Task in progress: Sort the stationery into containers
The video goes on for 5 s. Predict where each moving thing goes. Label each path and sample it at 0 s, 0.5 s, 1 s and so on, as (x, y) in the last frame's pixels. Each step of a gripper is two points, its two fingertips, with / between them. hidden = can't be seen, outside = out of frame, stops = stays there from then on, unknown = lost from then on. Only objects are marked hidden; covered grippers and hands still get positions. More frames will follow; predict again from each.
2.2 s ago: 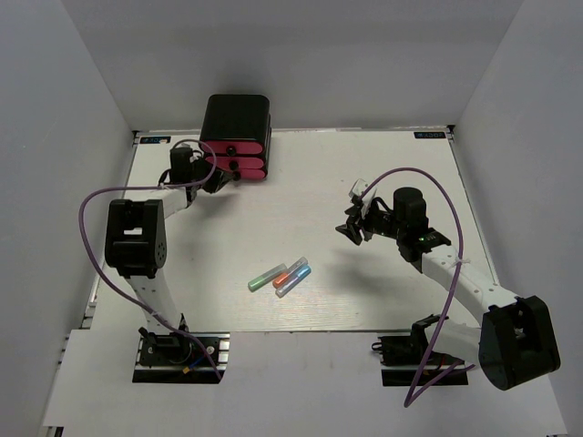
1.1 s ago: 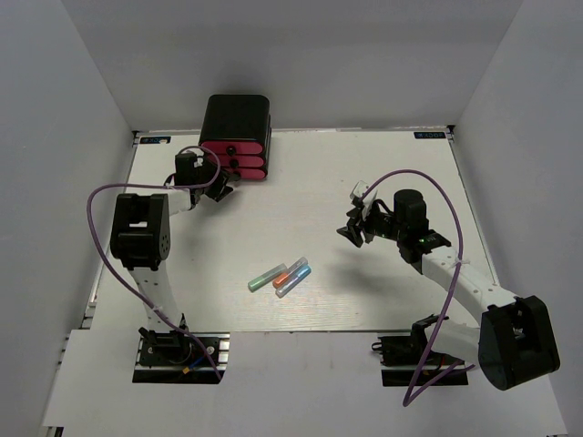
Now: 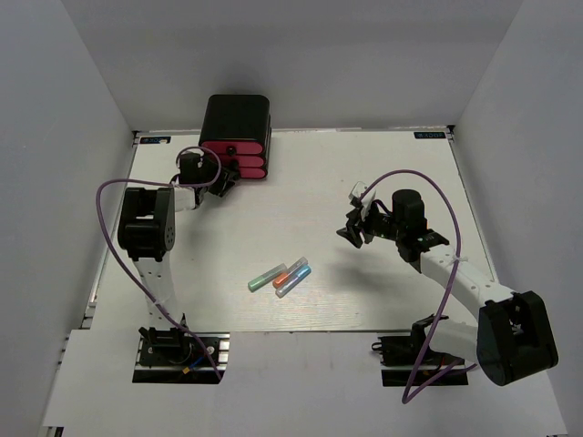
blue highlighter: (293, 281) (293, 281) (293, 281) (293, 281) (293, 281) (293, 281) (294, 283) (301, 288) (268, 216) (239, 177) (235, 174)
pink drawer with black knob: (237, 168) (237, 168) (236, 182) stops
robot's left gripper: (233, 182)/(238, 171) (235, 179)/(238, 172) (234, 200)/(237, 192) (228, 210)/(237, 196) (219, 228)/(221, 226) (206, 252)/(214, 245) (205, 254)/(214, 246) (214, 245)/(225, 239) (221, 240)/(231, 236) (220, 243)/(230, 240) (219, 250)/(230, 246)
robot's right gripper: (337, 230)/(346, 215) (337, 230)/(346, 215) (336, 233)/(346, 214) (329, 253)/(327, 231) (307, 274)/(303, 267) (305, 286)/(298, 274) (305, 285)/(297, 273) (307, 283)/(302, 278) (282, 213)/(281, 205) (244, 180)/(245, 173) (243, 178)/(244, 171)

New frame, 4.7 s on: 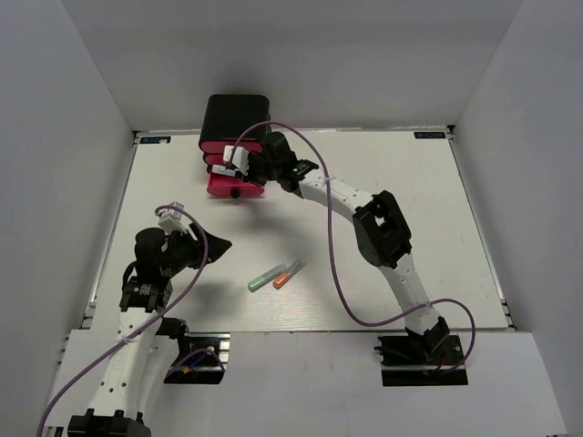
blue highlighter: (232, 173) (237, 175) (237, 184) (237, 185) (237, 185) (237, 185) (237, 185) (237, 185) hidden hidden (237, 185)
green highlighter: (267, 278) (267, 278) (267, 278) (267, 278) (267, 278) (267, 277) (268, 268) (267, 245) hidden hidden (230, 173)
robot's left gripper: (219, 245)/(230, 242) (219, 250)/(230, 246) (225, 245)/(238, 241) (259, 255)/(273, 257) (254, 267)/(269, 271) (257, 273)/(270, 279) (262, 274)/(269, 277) (262, 241)/(269, 244) (241, 186)/(249, 185) (227, 189)/(231, 183) (231, 180)/(233, 173)
robot's right gripper: (241, 177)/(242, 170) (244, 180)/(246, 172) (248, 172)/(249, 168) (290, 187)/(293, 179) (312, 211)/(316, 203) (316, 214)/(319, 205) (318, 221)/(322, 212) (321, 221)/(325, 212) (325, 222)/(329, 213) (329, 220)/(334, 211) (332, 219)/(337, 210)

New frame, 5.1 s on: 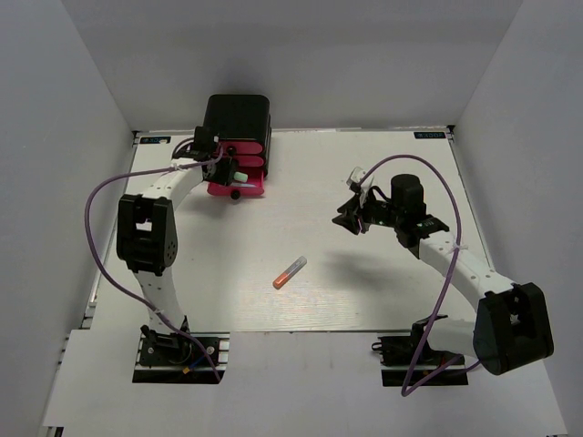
green highlighter: (230, 173) (235, 177) (240, 181) (240, 181) (240, 181) (240, 181) (240, 181) (240, 181) (240, 181) (240, 181) hidden
orange highlighter: (290, 272) (290, 272) (290, 272) (290, 272) (291, 274) (293, 277) (295, 281) (292, 276) (289, 278) (259, 200) hidden
robot's left gripper: (232, 178)/(234, 172) (236, 182)/(239, 166) (230, 170)/(230, 170) (204, 235)/(221, 220) (200, 257)/(217, 242) (202, 261)/(218, 245) (202, 263)/(218, 247) (202, 265)/(218, 249) (206, 268)/(221, 252) (211, 272)/(226, 255) (213, 271)/(227, 254)
robot's right gripper: (332, 219)/(337, 210) (332, 223)/(337, 211) (320, 268)/(311, 245) (291, 272)/(282, 256) (295, 273)/(286, 261) (288, 267)/(281, 254) (300, 288)/(296, 273) (296, 279)/(294, 267) (296, 282)/(293, 276) (265, 205)/(264, 198) (245, 184)/(245, 177)

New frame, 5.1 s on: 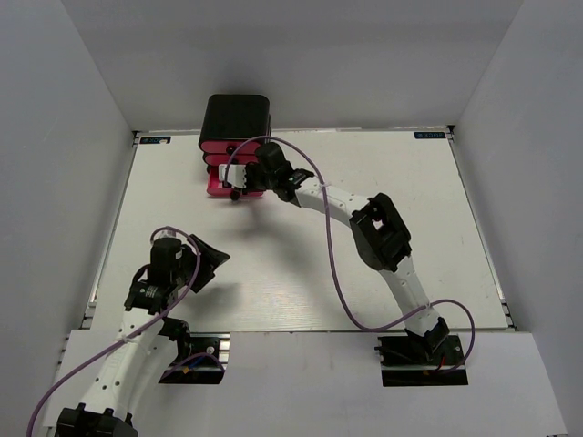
pink drawer with black knob: (236, 182) (236, 183) (235, 184) (235, 184) (235, 182) (236, 177) (237, 172) stops
robot's left gripper: (214, 272)/(228, 256) (215, 271)/(229, 254) (231, 255)/(231, 255) (238, 223)/(238, 223) (236, 208)/(236, 208) (234, 203)/(237, 194) (236, 196)/(241, 183) (237, 194)/(243, 178) (240, 191)/(246, 174) (243, 197)/(243, 197) (237, 196)/(237, 195)
robot's right gripper: (243, 180)/(243, 174) (243, 185)/(243, 172) (257, 171)/(257, 171) (313, 195)/(313, 195) (329, 193)/(329, 193) (336, 194)/(336, 194) (341, 194)/(341, 194) (343, 195)/(343, 195) (344, 195)/(344, 195) (345, 200)/(345, 200) (347, 201)/(347, 201)

